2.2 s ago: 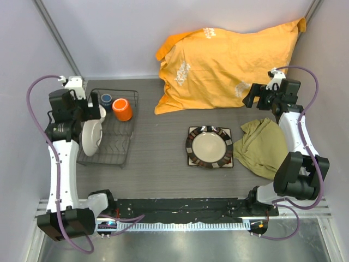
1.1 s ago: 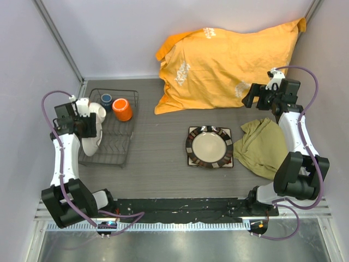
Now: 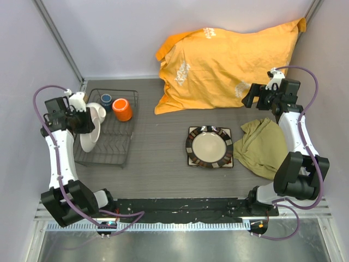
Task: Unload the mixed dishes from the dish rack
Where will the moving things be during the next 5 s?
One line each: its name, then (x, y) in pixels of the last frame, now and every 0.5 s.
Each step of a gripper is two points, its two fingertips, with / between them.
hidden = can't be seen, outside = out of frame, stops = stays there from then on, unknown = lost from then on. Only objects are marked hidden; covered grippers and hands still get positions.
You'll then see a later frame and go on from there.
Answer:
white plate with green lettered rim: (89, 130) (87, 121) (92, 107) (134, 101) (178, 111) (203, 131) (212, 142) (211, 144) stops
robot's left gripper: (89, 126)/(94, 126) (90, 118)/(93, 118) (97, 106)/(99, 106) (143, 103)/(145, 105) (184, 114)/(186, 116) (209, 139)/(209, 141) (215, 149)/(215, 150) (214, 152)/(214, 154) stops

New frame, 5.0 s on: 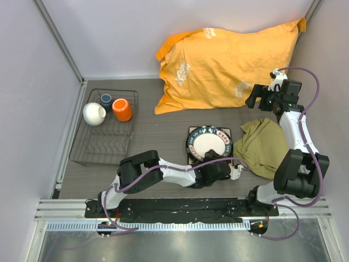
robot's left gripper: (212, 151)/(212, 155) (213, 144)/(214, 157) (213, 146)/(214, 162) (211, 147)/(214, 164) (209, 146)/(213, 163) (210, 148)/(214, 165) (210, 136)/(217, 153) (170, 98)/(184, 111) (107, 95)/(127, 99) (81, 108)/(102, 107) (82, 111)/(101, 109)

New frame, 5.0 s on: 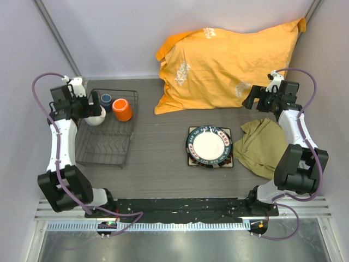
robot's left gripper: (82, 110)/(101, 109) (81, 113)/(100, 111) (79, 111)/(98, 110) (81, 110)/(99, 108) (84, 108)/(102, 108) (85, 108)/(103, 108) (86, 108)/(103, 108) (90, 108)/(107, 110) (94, 110)/(110, 112) (98, 114)/(111, 116) (107, 119)/(108, 119)
robot's right gripper: (243, 103)/(260, 105) (241, 104)/(257, 106) (240, 104)/(256, 106) (240, 105)/(256, 107) stops

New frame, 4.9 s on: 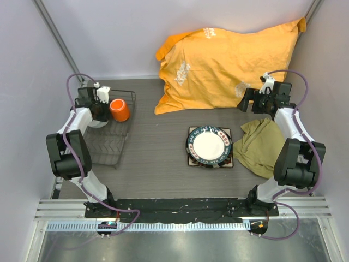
white bowl: (98, 117) (96, 118) (104, 107) hidden hidden hidden (166, 125) stops
robot's left gripper: (106, 118)/(108, 118) (107, 119)/(108, 120) (112, 108)/(113, 108) (145, 109)/(146, 110) (160, 122)/(161, 123) (169, 126)/(170, 127) (174, 134)/(175, 135) (175, 134)/(176, 135) (172, 129)/(178, 137) (168, 115)/(180, 129) (137, 94)/(154, 104)

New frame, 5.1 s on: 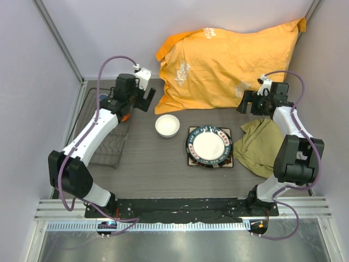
robot's left gripper: (130, 93)/(148, 102) (97, 92)/(116, 95) (88, 90)/(106, 92) (89, 92)/(107, 94) (96, 94)/(113, 97) (96, 95)/(113, 99) (96, 97)/(112, 101) (98, 97)/(111, 100) (99, 97)/(111, 101) (100, 98)/(111, 101) (98, 93)/(110, 96)

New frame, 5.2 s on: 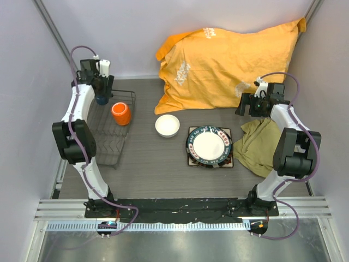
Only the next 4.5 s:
dark blue mug: (102, 97) (112, 95) (125, 96) (136, 93) (141, 93) (144, 94) (145, 95) (146, 97) (150, 99) (151, 99)
robot's left gripper: (97, 91)/(109, 94) (99, 86)/(113, 88) (123, 94)/(131, 93) (132, 90)/(135, 86) (140, 88)/(139, 84) (143, 90)/(142, 86) (144, 92)/(143, 87) (145, 93)/(144, 88) (150, 96)/(149, 91) (150, 96)/(149, 91)
robot's right gripper: (236, 113)/(251, 114) (233, 112)/(248, 113) (217, 102)/(228, 103) (190, 105)/(196, 102) (168, 99)/(172, 94) (159, 97)/(162, 93) (157, 96)/(160, 92) (157, 96)/(159, 92) (155, 96)/(156, 94) (155, 96)/(155, 95)

